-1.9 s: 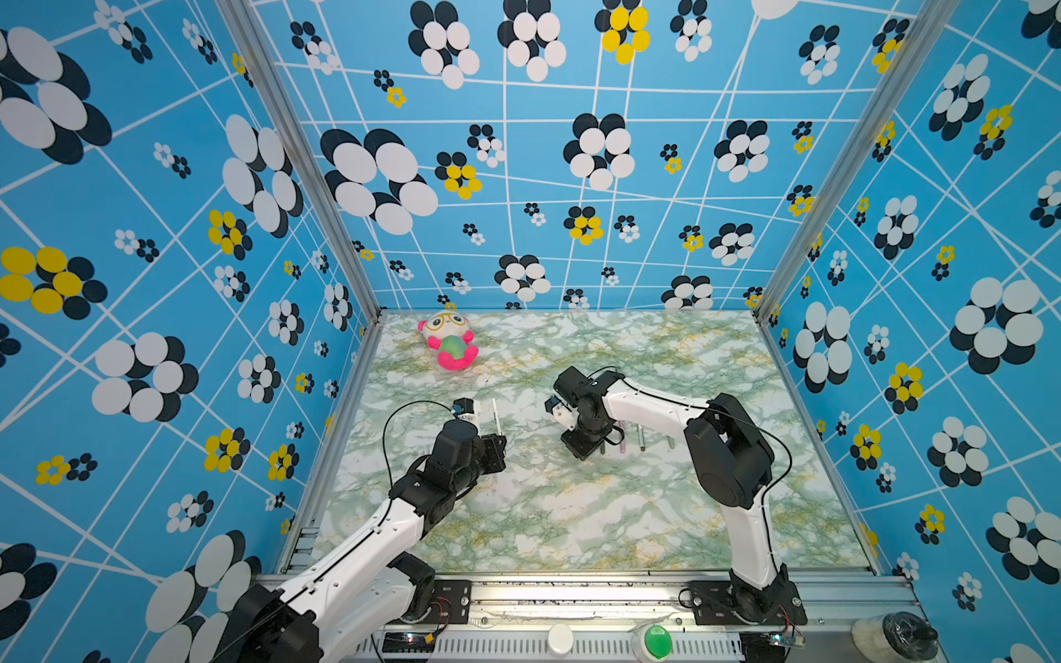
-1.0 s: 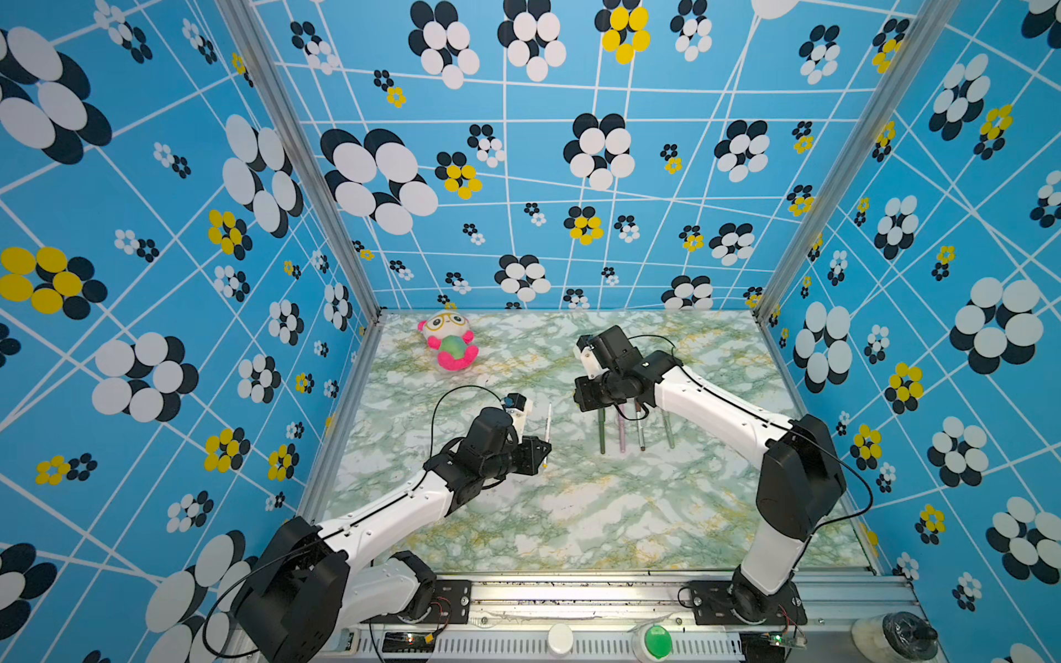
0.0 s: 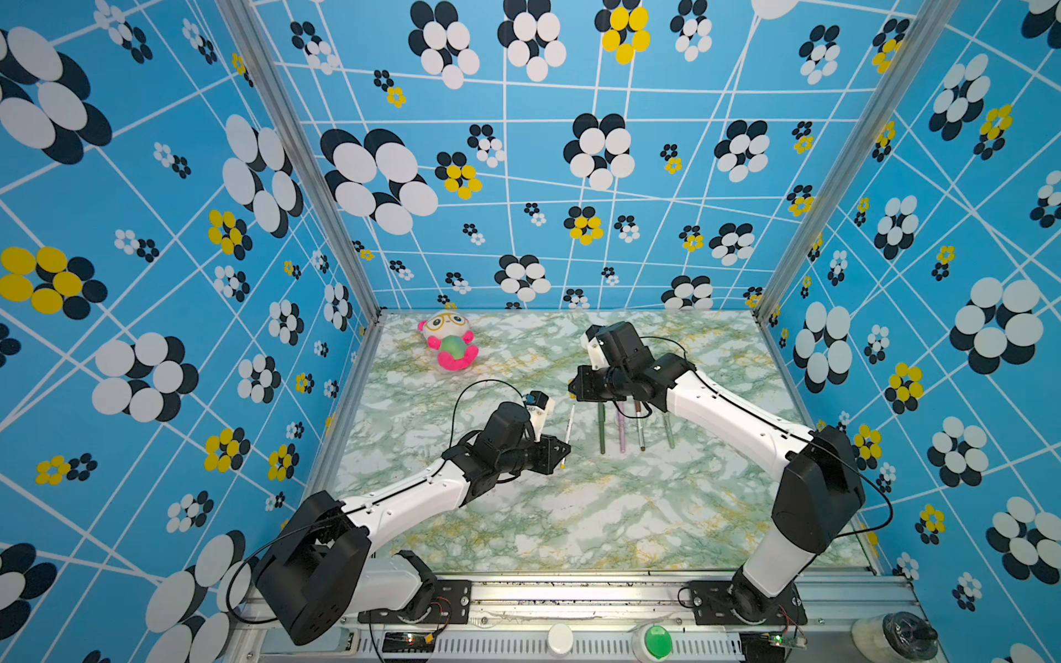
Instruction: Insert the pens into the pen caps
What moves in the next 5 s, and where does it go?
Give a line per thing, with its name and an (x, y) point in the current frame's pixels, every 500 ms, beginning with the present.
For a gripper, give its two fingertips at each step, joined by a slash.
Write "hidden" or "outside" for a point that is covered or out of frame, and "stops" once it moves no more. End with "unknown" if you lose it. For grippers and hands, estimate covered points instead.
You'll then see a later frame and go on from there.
white pen: (567, 434) (565, 433) (565, 432) (564, 431) (563, 430) (562, 429) (562, 427) (563, 425) (566, 421) (572, 411) (571, 409)
robot's left gripper: (566, 449)/(570, 450) (564, 446)/(568, 447) (563, 445)/(567, 446) (562, 443)/(566, 444) (560, 442)/(564, 442) (561, 439)/(565, 439) (562, 437)/(566, 438) (563, 434)/(567, 434) (568, 430)/(572, 431) (572, 421)/(576, 423) (570, 419)/(574, 420)

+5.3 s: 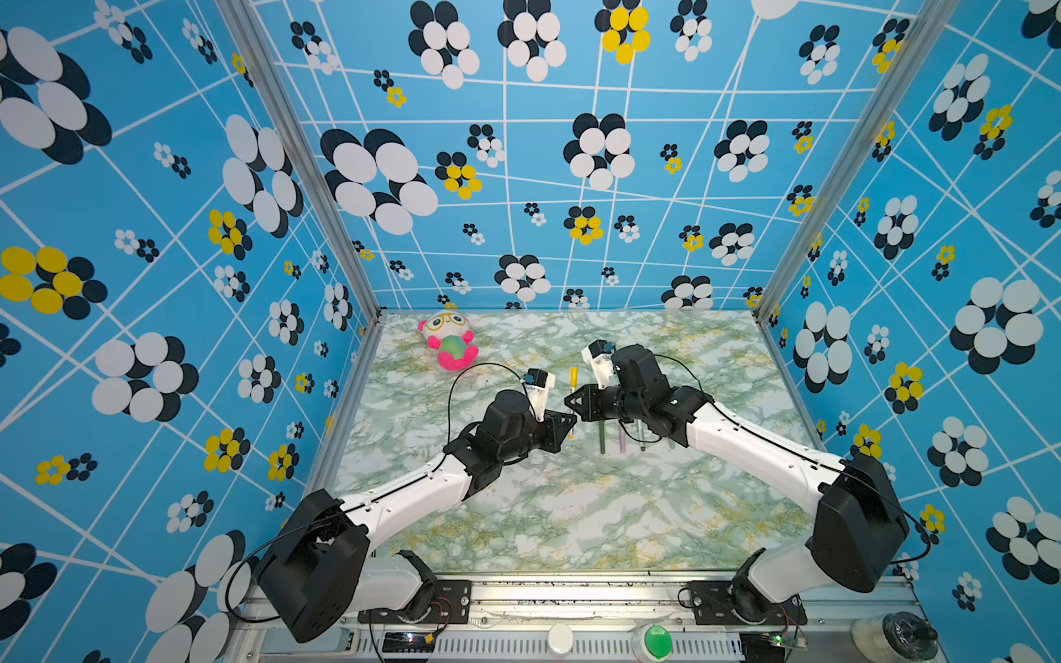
white pen: (572, 408) (574, 411) (574, 410) (572, 415) (576, 420) (577, 421) (576, 415) (578, 407) (580, 396) (581, 387) (579, 381)
yellow pen cap: (574, 376) (574, 381) (572, 377) (575, 379) (581, 384) (583, 385) (582, 377) (584, 371) (588, 363) stops
robot's left gripper: (572, 419)/(576, 419) (576, 422)/(579, 422) (574, 422)/(578, 423) (575, 425)/(579, 426) (581, 431)/(584, 432) (582, 433)/(586, 435) (578, 425)/(582, 427) (578, 416)/(582, 418) (581, 402)/(585, 404) (579, 395)/(582, 397) (578, 388)/(582, 390)
robot's right gripper: (565, 401)/(568, 401) (565, 403)/(568, 402) (563, 403)/(575, 402) (572, 390)/(588, 390) (570, 382)/(583, 382) (574, 383)/(577, 383) (571, 378)/(575, 377) (572, 371)/(575, 371) (577, 362)/(580, 362) (575, 356)/(578, 356) (573, 353)/(576, 354)

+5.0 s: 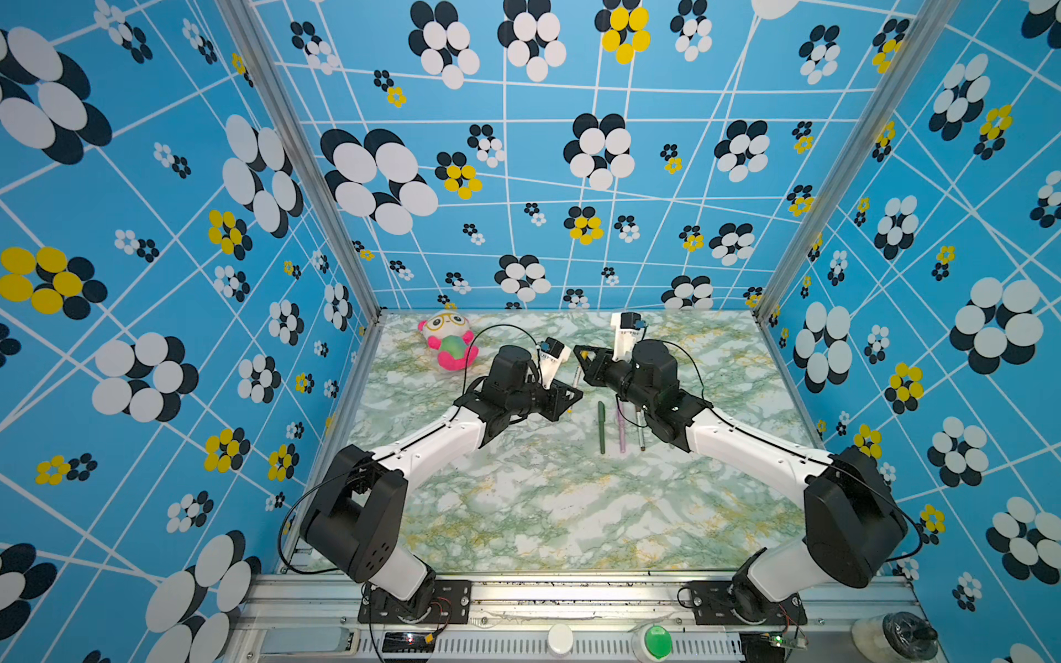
white pen: (579, 381) (576, 379) (571, 379) (554, 389) (558, 406) (578, 418) hidden hidden hidden hidden (580, 431)
yellow pen cap: (585, 355) (580, 355) (574, 354) (554, 365) (558, 383) hidden hidden hidden hidden hidden hidden
robot's left gripper: (578, 388)/(582, 390) (577, 387)/(580, 389) (575, 387)/(579, 388) (559, 395)/(562, 397) (554, 414)/(558, 415) (579, 428)/(584, 429) stops
robot's right gripper: (573, 353)/(576, 354) (570, 355)/(573, 356) (567, 353)/(570, 353) (567, 372)/(576, 373) (596, 370)/(608, 372) (613, 383)/(626, 385) (622, 389)/(635, 391) stops

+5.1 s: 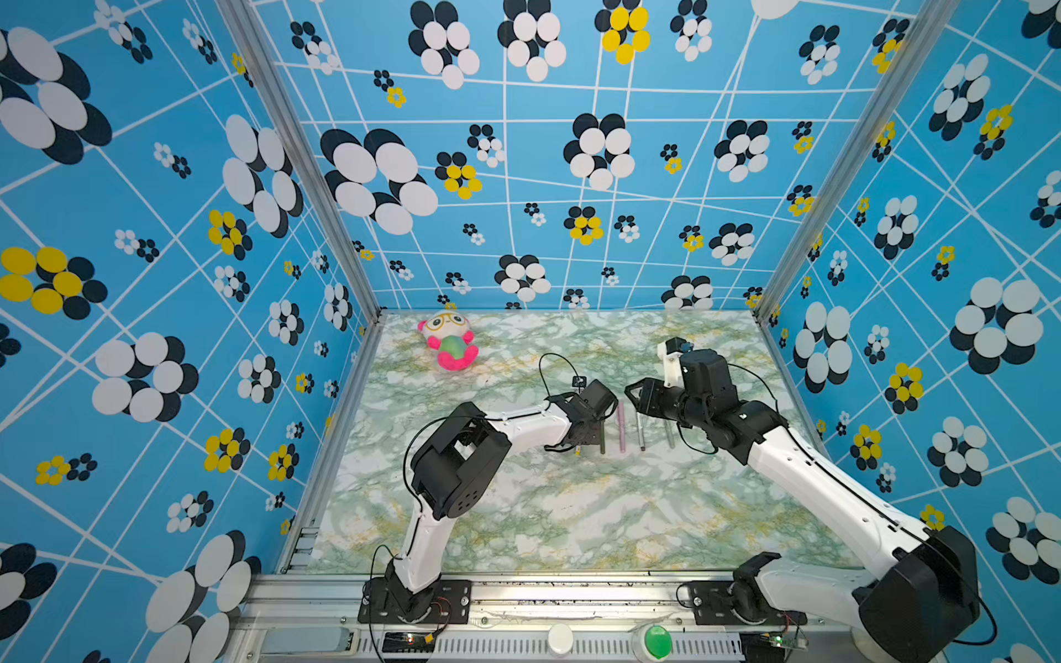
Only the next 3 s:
robot's left gripper: (578, 431)/(584, 431) (576, 430)/(586, 430) (545, 358)/(571, 361) (391, 385)/(433, 377) (405, 404)/(446, 399) (426, 400)/(465, 400) (427, 399)/(466, 400)
robot's right gripper: (626, 390)/(640, 393) (627, 390)/(641, 393) (653, 371)/(668, 374) (695, 409)/(717, 409) (695, 400)/(716, 401) (695, 397)/(735, 402) (694, 397)/(734, 402)

